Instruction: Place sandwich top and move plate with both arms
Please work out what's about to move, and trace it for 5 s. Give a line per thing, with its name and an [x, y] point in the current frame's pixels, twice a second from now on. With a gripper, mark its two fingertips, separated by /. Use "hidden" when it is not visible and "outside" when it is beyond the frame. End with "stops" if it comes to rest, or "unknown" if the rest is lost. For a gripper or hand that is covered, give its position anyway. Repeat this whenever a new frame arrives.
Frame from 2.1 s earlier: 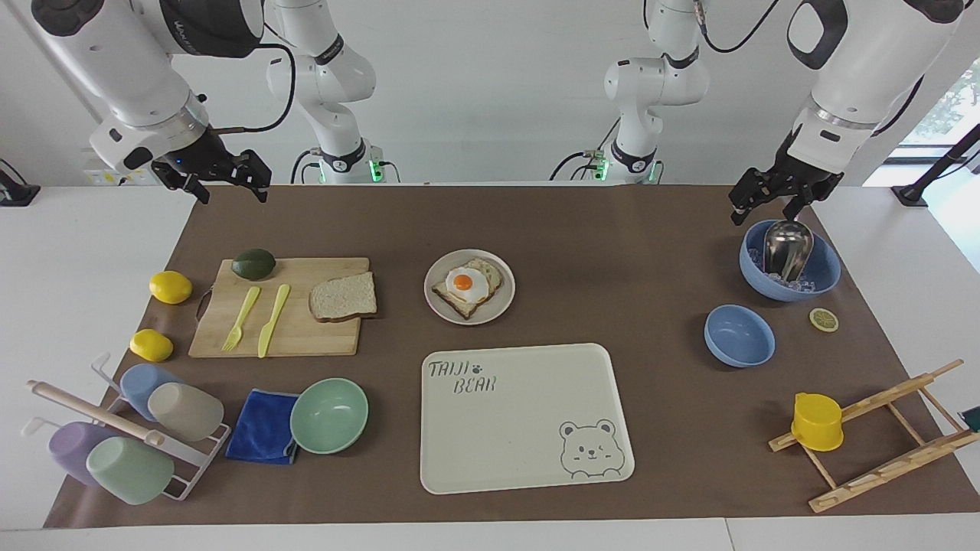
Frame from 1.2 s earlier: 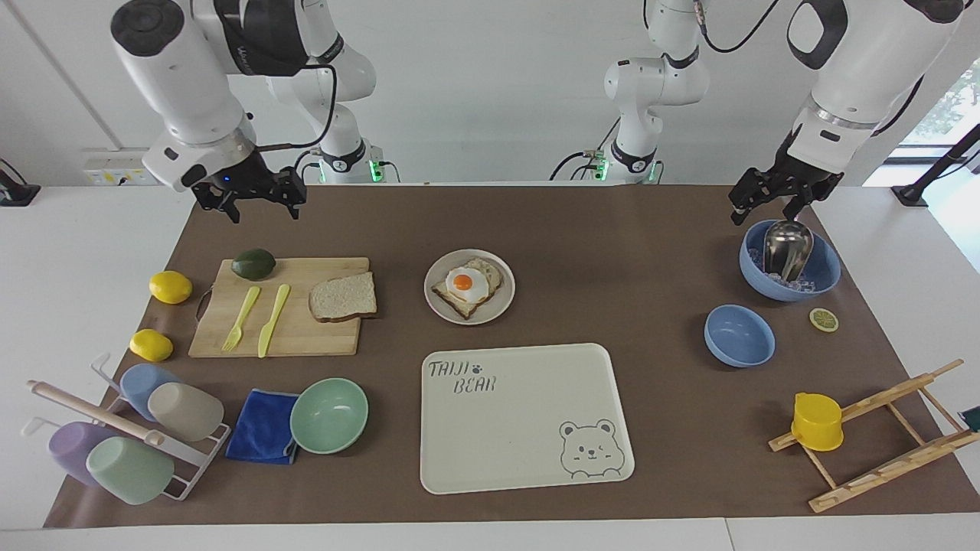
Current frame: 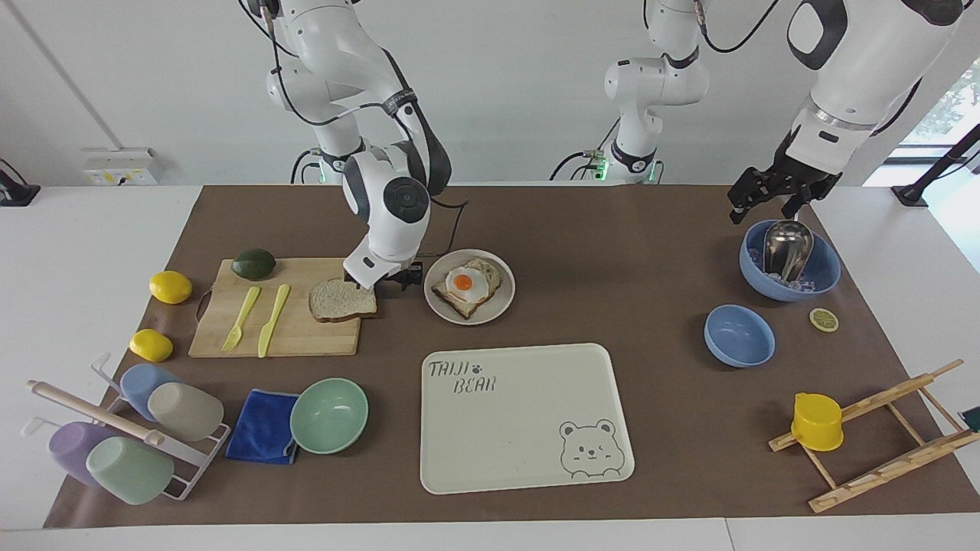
plain bread slice: [343, 297] [343, 297] [343, 297] [343, 297] [340, 298] [382, 291] [426, 283] [443, 281] [454, 283] [461, 286] [461, 286]
robot's left gripper: [738, 220]/[786, 215] [738, 219]/[786, 214] [738, 219]/[786, 214] [738, 219]/[786, 214] [738, 219]/[786, 214] [740, 219]/[787, 214] [749, 219]/[796, 213] [747, 219]/[793, 212] [745, 218]/[791, 211] [744, 218]/[791, 211] [721, 227]/[765, 223]
robot's right gripper: [358, 286]/[400, 288] [350, 289]/[391, 292] [346, 290]/[383, 292] [342, 292]/[375, 293] [358, 290]/[366, 290] [404, 266]/[410, 267] [443, 268]/[449, 269] [461, 263]/[467, 264] [467, 269]/[480, 271] [459, 266]/[497, 272] [364, 266]/[411, 270]

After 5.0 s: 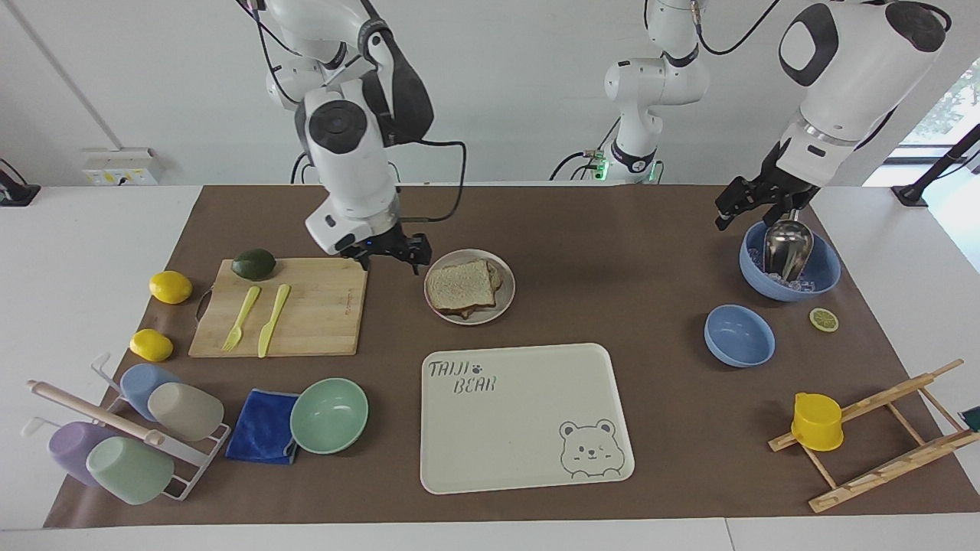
plain bread slice: [461, 286] [461, 286] [461, 286] [461, 286] [461, 286] [461, 286] [461, 286] [462, 288] [465, 293] [492, 316] [520, 372]
round white plate: [469, 286] [469, 286] [469, 286] [469, 286] [469, 286] [469, 286] [469, 286] [470, 288] [473, 293] [499, 314] [525, 369]
bread slice with fried egg: [469, 286] [469, 286] [469, 286] [469, 286] [469, 286] [469, 286] [469, 286] [470, 288] [473, 293] [498, 314] [525, 369]
robot's left gripper: [725, 226]/[769, 222] [629, 256]/[669, 258] [538, 292]/[577, 294] [518, 292]/[554, 294] [506, 286]/[538, 288] [508, 286]/[530, 287] [509, 287]/[519, 288] [510, 286]/[511, 286] [511, 287]/[513, 287] [549, 301]/[551, 301] [572, 359]/[574, 359]
robot's right gripper: [372, 267]/[418, 271] [271, 236]/[321, 236] [242, 227]/[293, 226] [235, 222]/[288, 221] [222, 214]/[276, 214] [216, 208]/[270, 209] [193, 206]/[247, 209] stops

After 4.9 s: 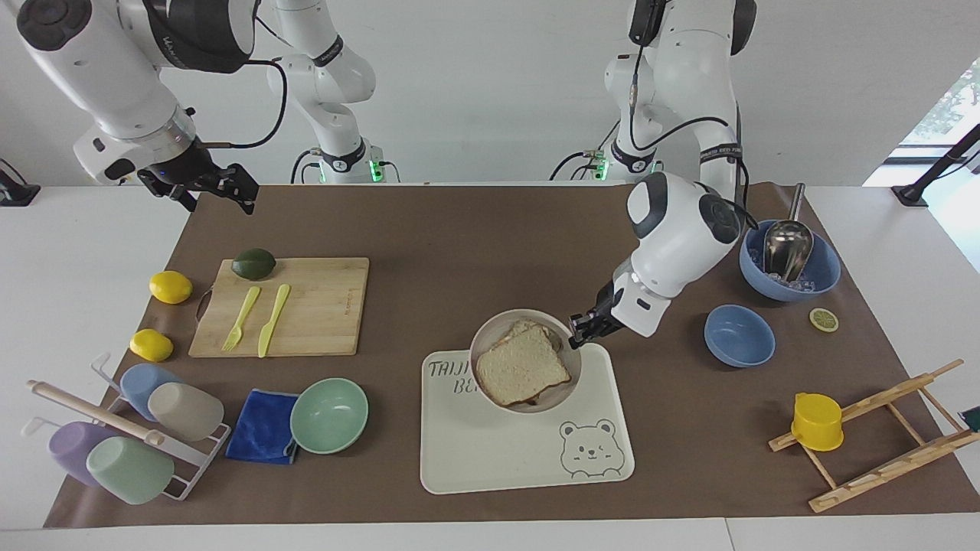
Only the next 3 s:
plain bread slice: [521, 364] [519, 406] [510, 410] stops
round white plate: [525, 361] [525, 402] [515, 405] stops
bread slice with fried egg: [525, 361] [524, 402] [514, 405] stops
robot's left gripper: [574, 346]/[575, 346] [571, 387]/[572, 387] [558, 386]/[559, 385] [560, 386]/[571, 383] [633, 375]/[666, 363] [705, 324]/[742, 309] [763, 241]/[804, 233]

